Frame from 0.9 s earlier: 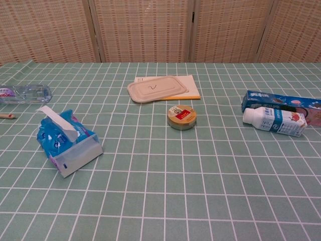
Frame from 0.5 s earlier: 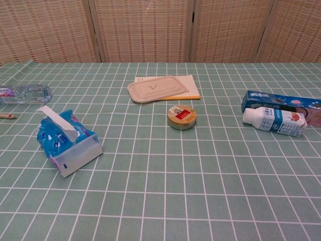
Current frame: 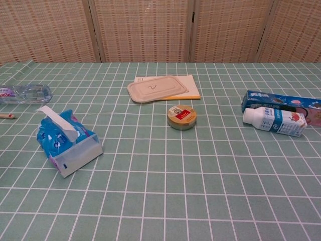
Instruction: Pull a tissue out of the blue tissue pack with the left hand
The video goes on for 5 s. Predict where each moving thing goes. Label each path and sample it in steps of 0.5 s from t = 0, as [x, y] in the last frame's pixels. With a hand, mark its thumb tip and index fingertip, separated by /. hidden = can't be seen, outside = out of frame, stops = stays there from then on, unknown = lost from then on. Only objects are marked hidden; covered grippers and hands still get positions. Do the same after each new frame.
white tissue: [61, 124] [61, 124] [61, 124] [61, 124] [62, 124] [58, 121] [49, 96] [53, 76] [95, 116] [109, 126] [109, 126]
left robot hand: outside [15, 132]/[53, 88] [37, 132]/[67, 100] [43, 128]/[59, 111] [45, 116]/[53, 112] [43, 103]/[50, 105] [33, 59]/[39, 61] [31, 17]/[38, 4] [58, 54]/[68, 0] [29, 23]/[35, 0] outside

